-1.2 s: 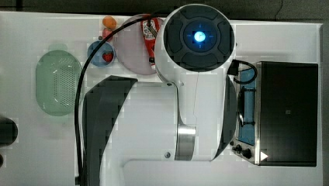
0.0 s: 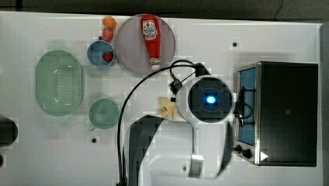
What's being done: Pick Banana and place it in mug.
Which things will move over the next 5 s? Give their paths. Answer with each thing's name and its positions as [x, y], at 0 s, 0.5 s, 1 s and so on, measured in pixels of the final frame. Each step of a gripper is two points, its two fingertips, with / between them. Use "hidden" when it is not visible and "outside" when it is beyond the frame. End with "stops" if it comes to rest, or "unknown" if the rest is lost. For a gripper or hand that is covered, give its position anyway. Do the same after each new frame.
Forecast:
yellow peeled banana: [168, 108] [168, 108] [168, 108] [168, 108] hidden hidden hidden [168, 105] hidden [89, 132] [100, 126]
gripper: [196, 115]/[178, 93] [186, 130]/[171, 113] [184, 112]/[169, 96] [181, 120]/[168, 106] [176, 112]/[168, 105] [177, 113]/[170, 106] [183, 123]/[174, 113] [176, 110]/[165, 97] [109, 127]/[98, 117] [78, 131]/[68, 120] [92, 129]/[85, 119]

